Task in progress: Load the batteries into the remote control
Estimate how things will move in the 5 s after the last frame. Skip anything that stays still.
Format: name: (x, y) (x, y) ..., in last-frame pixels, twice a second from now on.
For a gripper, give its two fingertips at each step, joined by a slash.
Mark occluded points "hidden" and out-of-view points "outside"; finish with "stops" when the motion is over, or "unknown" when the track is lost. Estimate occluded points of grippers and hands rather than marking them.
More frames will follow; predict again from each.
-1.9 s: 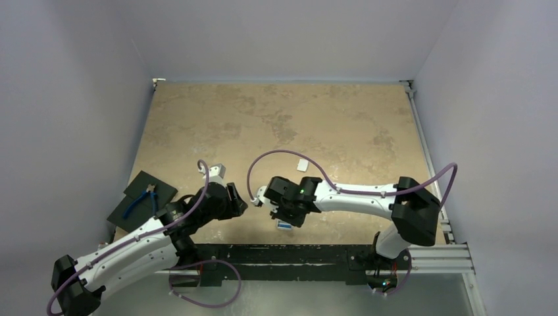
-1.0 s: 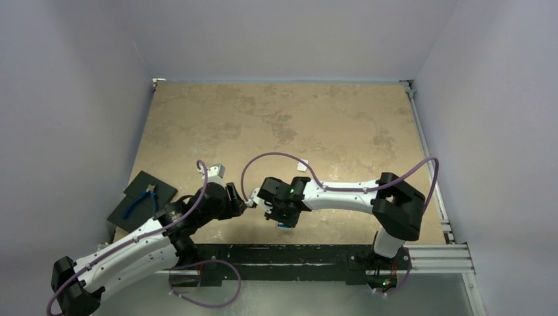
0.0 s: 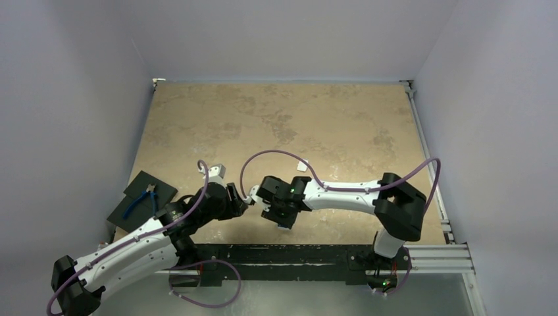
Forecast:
robot's left gripper: (237, 207)/(247, 205) (242, 210)/(252, 208) (251, 217)/(260, 216) (261, 220)/(270, 219) (268, 223)/(274, 222) (272, 224)/(274, 223) (273, 224)/(273, 224) stops

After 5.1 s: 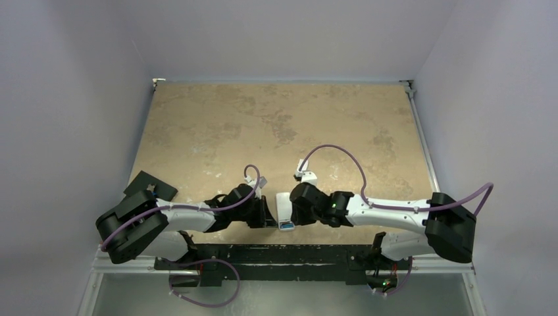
robot's left gripper: (277, 225)/(277, 225) (278, 225)/(278, 225) (278, 225)/(278, 225) (278, 225)/(278, 225) (278, 225)/(278, 225) (278, 225)/(278, 225) (276, 225)/(276, 225) (270, 220)/(272, 219) (268, 199)/(282, 200) (275, 184)/(290, 186) (292, 186)/(299, 187)
robot's right gripper: (292, 218)/(296, 218) (292, 218)/(294, 218) (291, 220)/(293, 220) (290, 220)/(290, 220) (289, 221)/(289, 221) (290, 220)/(290, 220) (287, 208)/(291, 207) (293, 187)/(303, 184) (297, 189)/(311, 186) (300, 208)/(312, 205) (294, 227)/(298, 225)

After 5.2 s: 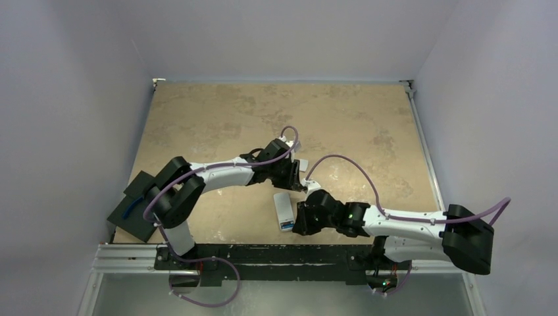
robot's left gripper: (295, 188)/(301, 189) (295, 191)/(299, 192) (289, 194)/(293, 194) (283, 193)/(287, 193) (275, 183)/(281, 184) (264, 176)/(273, 178) (257, 176)/(267, 179) (254, 180)/(264, 184) stops
robot's right gripper: (293, 230)/(295, 229) (293, 234)/(295, 233) (295, 227)/(297, 227) (296, 219)/(302, 217) (296, 187)/(310, 182) (295, 180)/(313, 168) (298, 166)/(313, 151) (307, 166)/(316, 151) (307, 172)/(314, 155) (305, 172)/(312, 155) (301, 172)/(308, 156)

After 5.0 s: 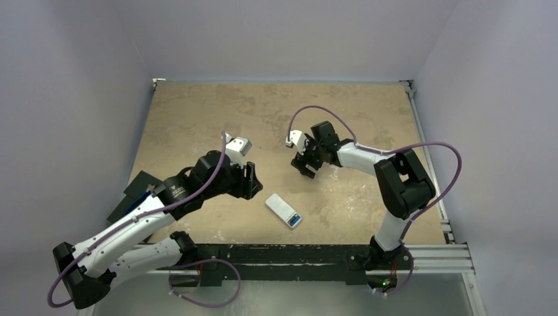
robot's right gripper: (301, 172)/(308, 155) (301, 172)/(308, 157) (301, 169)/(306, 159) (307, 166)/(310, 160) (304, 169)/(308, 163) (311, 169)/(320, 159) (310, 171)/(318, 159) (308, 169)/(316, 155) (307, 169)/(314, 156) (308, 167)/(313, 157) (308, 171)/(314, 161)

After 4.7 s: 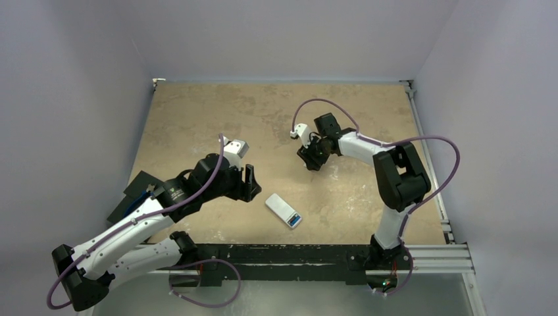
robot's left gripper: (247, 183)/(260, 188) (247, 184)/(260, 188) (253, 191)/(266, 194) (261, 195)/(273, 197) (255, 193)/(267, 195) (250, 180)/(263, 183) (242, 181)/(256, 185) (238, 179)/(252, 183) stops
robot's right gripper: (308, 167)/(314, 158) (306, 172)/(313, 162) (297, 181)/(305, 172) (292, 199)/(300, 190) (289, 217)/(299, 208) (294, 225)/(303, 216) stops

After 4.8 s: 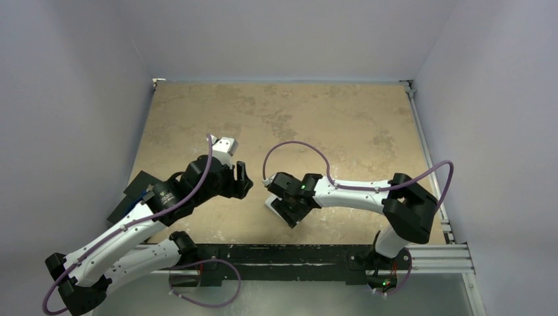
robot's left gripper: (237, 179)/(252, 183) (237, 179)/(252, 183) (237, 179)/(252, 183) (237, 179)/(252, 183) (237, 179)/(252, 183) (237, 179)/(252, 183) (238, 179)/(253, 183) (242, 181)/(256, 185) (254, 188)/(266, 191) (263, 193)/(275, 195) (266, 199)/(278, 202)
robot's right gripper: (291, 223)/(300, 214) (291, 223)/(301, 214) (291, 223)/(300, 214) (291, 222)/(300, 213) (291, 222)/(300, 213) (286, 224)/(303, 206) (282, 217)/(301, 201) (287, 211)/(309, 200) (293, 213)/(312, 208) (295, 213)/(310, 211) (297, 214)/(310, 213)

